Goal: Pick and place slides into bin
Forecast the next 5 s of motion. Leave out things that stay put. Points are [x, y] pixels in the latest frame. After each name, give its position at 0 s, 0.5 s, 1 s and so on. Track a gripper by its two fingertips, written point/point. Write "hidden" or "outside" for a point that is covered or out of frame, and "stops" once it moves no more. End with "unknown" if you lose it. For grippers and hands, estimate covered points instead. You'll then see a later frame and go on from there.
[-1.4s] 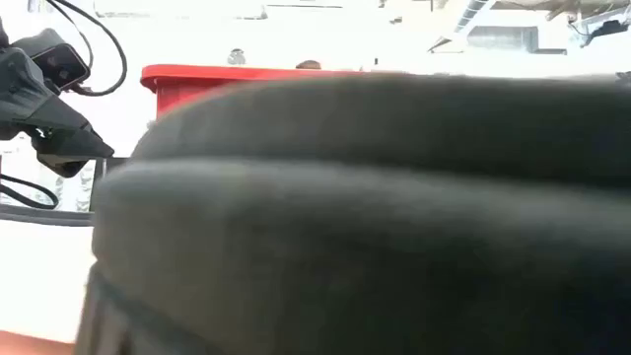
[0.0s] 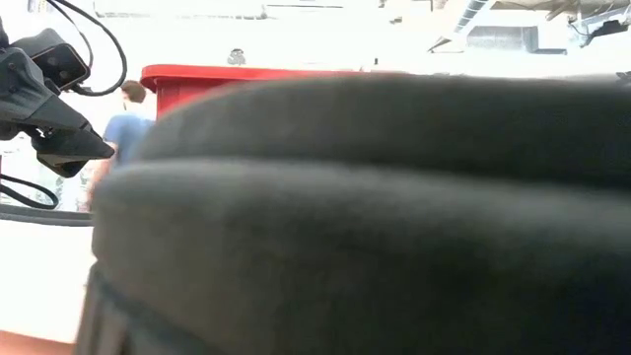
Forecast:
robot's left gripper: [110, 152]/[83, 128] [110, 152]/[83, 128] [110, 152]/[83, 128] [110, 152]/[83, 128] [103, 154]/[76, 126] outside outside outside outside outside outside

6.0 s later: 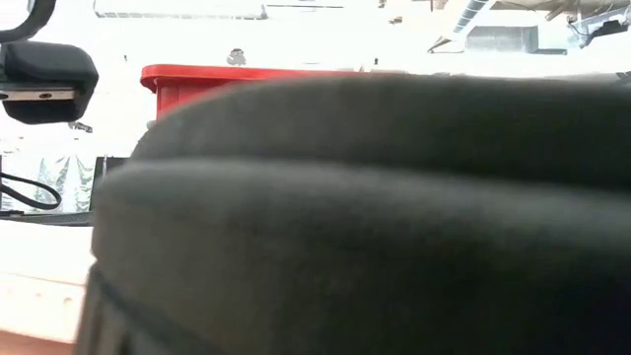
black slide sandal: [79, 215] [81, 214] [110, 75] hidden hidden hidden hidden [261, 79] hidden hidden hidden
robot's left gripper: outside outside outside outside outside outside [240, 34]/[240, 34] [265, 72]/[265, 72] [263, 125]/[263, 125] [245, 153]/[245, 153] [249, 155]/[249, 155]

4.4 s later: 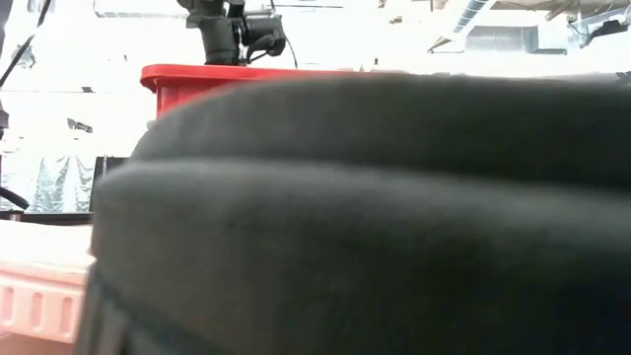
robot's left gripper: [245, 149]/[245, 149] [249, 155]/[249, 155] [251, 155]/[251, 156] [250, 156]/[248, 157] [250, 156]/[247, 157] [245, 141]/[241, 140] outside outside outside outside outside

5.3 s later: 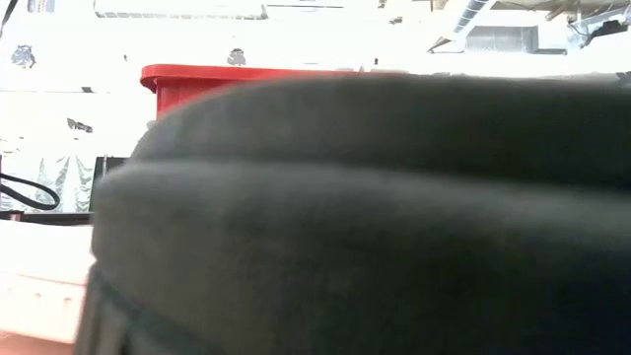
black slide sandal: [375, 222] [375, 222] [375, 222] [375, 222] [379, 227] [409, 268] [365, 259] [355, 220] [478, 65] hidden hidden
robot's left gripper: outside outside outside [303, 62]/outside [356, 236]/outside outside outside [131, 278]/[119, 284] outside outside outside

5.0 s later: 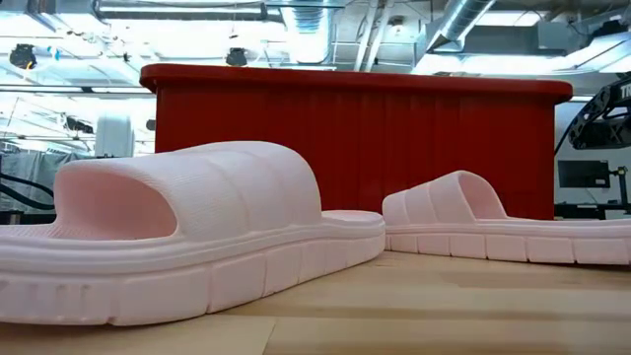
black slide sandal: hidden [327, 2] [329, 42] [323, 91] hidden hidden hidden hidden hidden hidden hidden
robot's left gripper: outside outside [327, 27]/[327, 27] [311, 88]/[311, 88] [314, 123]/[314, 123] [308, 157]/[307, 157] [305, 171]/[305, 171] [305, 171]/[304, 171] [306, 170]/[304, 171] [307, 169]/[303, 172] [305, 162]/[301, 165]

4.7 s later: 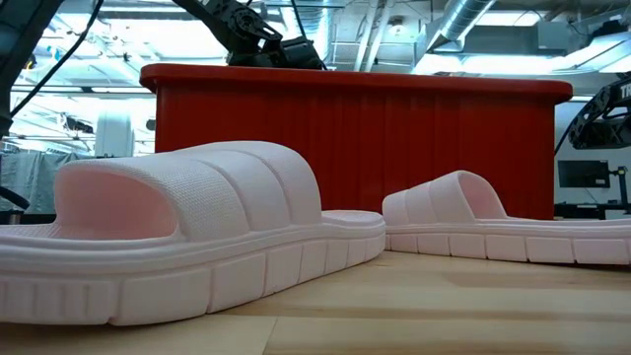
robot's left gripper: [306, 170]/[301, 172] [309, 131]/[307, 132] outside outside outside outside outside outside outside outside outside
robot's right gripper: outside outside outside outside outside outside outside outside/[613, 9] [604, 39]/[592, 53] [557, 131]/[552, 141] [529, 181]/[523, 196]

